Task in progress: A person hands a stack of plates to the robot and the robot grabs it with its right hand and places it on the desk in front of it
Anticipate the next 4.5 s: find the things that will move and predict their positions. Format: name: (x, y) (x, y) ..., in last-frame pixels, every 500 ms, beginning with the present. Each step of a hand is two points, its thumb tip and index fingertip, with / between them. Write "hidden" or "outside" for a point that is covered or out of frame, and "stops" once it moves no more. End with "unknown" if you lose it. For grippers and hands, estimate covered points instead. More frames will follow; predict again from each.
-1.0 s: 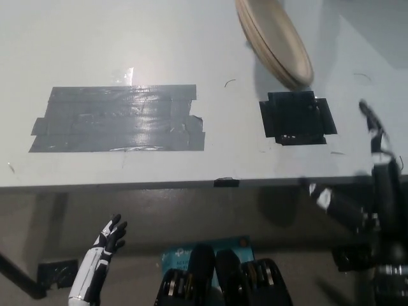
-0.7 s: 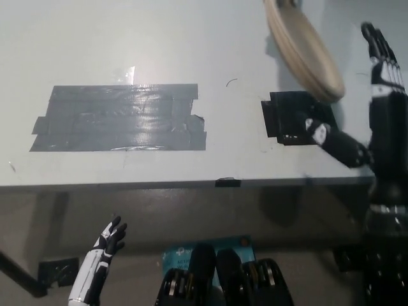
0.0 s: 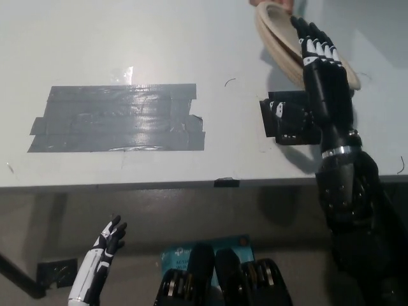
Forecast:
stack of beige plates: (307, 51) (298, 50) (313, 45) (354, 17) (346, 36) (304, 86) (297, 98) stops
left robot hand: (124, 243)/(119, 216) (124, 241)/(119, 215) (124, 238)/(119, 212) (124, 237)/(120, 210) (125, 235)/(120, 208) (125, 233)/(121, 206) (127, 235)/(122, 207) (130, 233)/(122, 208) (131, 229)/(123, 206) (130, 219)/(125, 194)
right robot hand: (271, 103)/(293, 17) (296, 74)/(314, 16) (314, 59)/(327, 35) (333, 22)/(358, 10) (333, 45)/(349, 30) (312, 110)/(306, 83) (305, 135)/(289, 102) (294, 138)/(282, 86) (298, 145)/(288, 73) (303, 180)/(315, 81)
human hand: (289, 13)/(261, 13) (263, 16)/(251, 32) (275, 13)/(269, 37) outside outside outside outside outside outside outside

